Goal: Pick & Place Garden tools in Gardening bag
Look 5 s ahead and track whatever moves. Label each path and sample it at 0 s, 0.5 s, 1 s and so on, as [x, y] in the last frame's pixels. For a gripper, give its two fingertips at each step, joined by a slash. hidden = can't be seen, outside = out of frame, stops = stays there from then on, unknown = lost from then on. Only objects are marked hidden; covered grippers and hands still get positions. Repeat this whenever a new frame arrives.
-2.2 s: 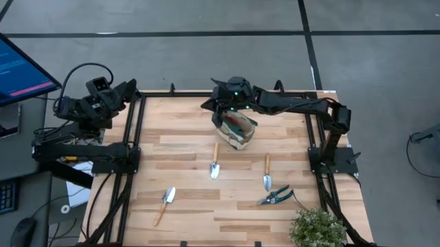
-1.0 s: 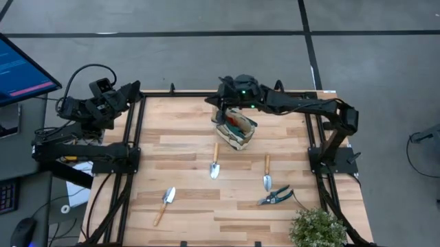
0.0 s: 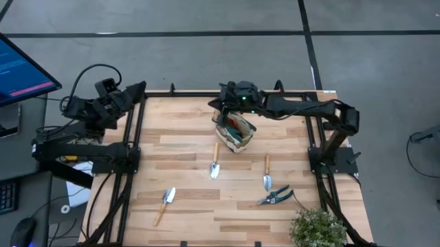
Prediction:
robot's left gripper: [141, 81]/[133, 83] [143, 81]/[136, 84] [162, 91]/[159, 94] [166, 92]/[163, 95] [166, 92]/[163, 95] [166, 92]/[163, 96] [166, 94]/[163, 97] [166, 94]/[163, 97] [166, 94]/[163, 97] [166, 93]/[163, 97] [172, 101]/[170, 106]
robot's right gripper: [208, 103]/[208, 103] [206, 105]/[206, 105] [238, 104]/[240, 102] [217, 116]/[224, 106] [212, 110]/[218, 103] [214, 104]/[215, 101] [223, 97]/[225, 95] [217, 116]/[219, 114] [219, 115]/[221, 113] [217, 123]/[219, 121] [222, 123]/[232, 113]

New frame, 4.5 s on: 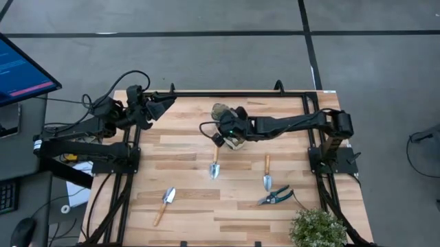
wide wooden-handled trowel: [165, 205] [165, 205] [165, 205] [165, 205] [165, 205] [167, 198] [182, 162] [197, 131] [213, 104] [221, 93] [226, 93]
robot's left gripper: [166, 93]/[163, 97] [172, 101]/[170, 106] [163, 162]/[168, 165] [155, 202]/[162, 205] [160, 206]/[167, 209] [164, 207]/[166, 208] [180, 186]/[181, 187] [187, 107]/[189, 108] [208, 95]/[209, 97] [222, 90]/[223, 91] [224, 90]/[225, 91]
robot's right gripper: [217, 123]/[219, 121] [222, 123]/[232, 113] [246, 116]/[257, 106] [252, 121]/[261, 110] [252, 122]/[260, 109] [252, 122]/[260, 109] [257, 111]/[265, 98] [267, 92]/[275, 80] [238, 95]/[242, 83] [226, 90]/[232, 78] [223, 87]/[230, 75]

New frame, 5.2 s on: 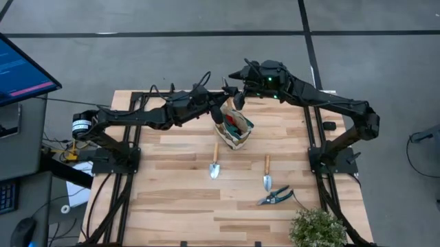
wide wooden-handled trowel: [228, 93] [236, 80] [251, 60] [250, 77] [238, 88] [229, 98] [232, 103] [234, 101] [230, 106] [230, 106] [229, 100]
robot's left gripper: [224, 90]/[225, 92] [225, 92]/[227, 93] [221, 92]/[226, 98] [202, 101]/[202, 102] [206, 119]/[206, 119] [213, 120]/[213, 120] stops
robot's right gripper: [222, 87]/[229, 76] [225, 84]/[225, 84] [250, 50]/[251, 50] [252, 69]/[252, 69] [235, 83]/[235, 83] [228, 91]/[228, 91] [229, 97]/[229, 97] [235, 95]/[235, 95] [229, 100]/[229, 100] [229, 99]/[229, 99] [227, 96]/[227, 96]

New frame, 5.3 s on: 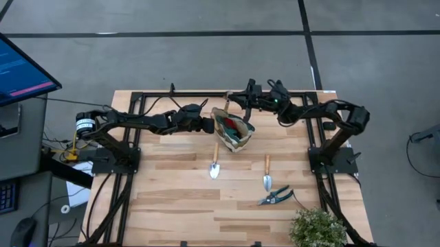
wide wooden-handled trowel: [228, 102] [225, 104] [225, 104] [223, 104] [221, 107] [221, 110] stops
robot's left gripper: [215, 121]/[215, 121] [215, 121]/[215, 121] [215, 121]/[215, 121] [215, 121]/[215, 121] [215, 120]/[215, 120] [215, 120]/[215, 120] [215, 120]/[215, 120] [215, 120]/[215, 120] [215, 120]/[215, 120] [213, 118]/[213, 118] [204, 115]/[204, 115]
robot's right gripper: [228, 95]/[228, 95] [226, 98]/[226, 98] [225, 99]/[225, 99] [218, 100]/[218, 100] [220, 102]/[220, 102] [219, 107]/[219, 107] [219, 109]/[219, 109] [221, 108]/[221, 107] [229, 102]/[230, 97] [238, 115]/[241, 106] [228, 122]/[230, 114]

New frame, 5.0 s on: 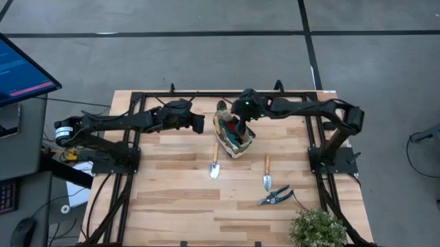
canvas gardening bag: [234, 134] [234, 129] [235, 125] [239, 119] stops
wide wooden-handled trowel: [222, 111] [224, 107] [226, 102] [228, 98] stops
narrow wooden-handled trowel: [267, 173] [267, 173] [267, 173] [267, 173] [267, 173] [267, 173] [267, 173] [267, 173] [267, 173] [272, 165] [272, 143]
robot's right gripper: [228, 122]/[230, 114] [228, 118]/[229, 118] [235, 108]/[235, 108] [240, 103]/[240, 103] [240, 107]/[241, 106] [240, 104]/[245, 100] [268, 125]/[274, 122] [265, 155]/[275, 153] [261, 167]/[270, 165] [267, 164]/[269, 163] [267, 133]/[269, 133]

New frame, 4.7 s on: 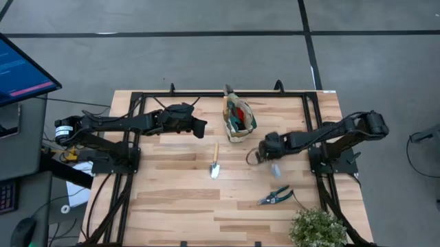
narrow wooden-handled trowel: [274, 161] [276, 128] [275, 102] [263, 92] [257, 91] [258, 100] [254, 104] [252, 103] [249, 102] [247, 100] [246, 100]
robot's left gripper: [206, 120]/[207, 121] [206, 119]/[206, 119] [205, 111]/[205, 111] [204, 108]/[204, 109] [204, 109]/[205, 109] [205, 108]/[205, 108] stops
robot's right gripper: [266, 155]/[268, 155] [274, 118]/[276, 118] [277, 94]/[279, 93] [257, 84]/[259, 83] [254, 87]/[255, 86] [258, 97]/[258, 95] [253, 101]/[254, 99] [246, 97]/[246, 95] [252, 87]/[253, 85] [245, 96]/[246, 95] [241, 99]/[242, 97]

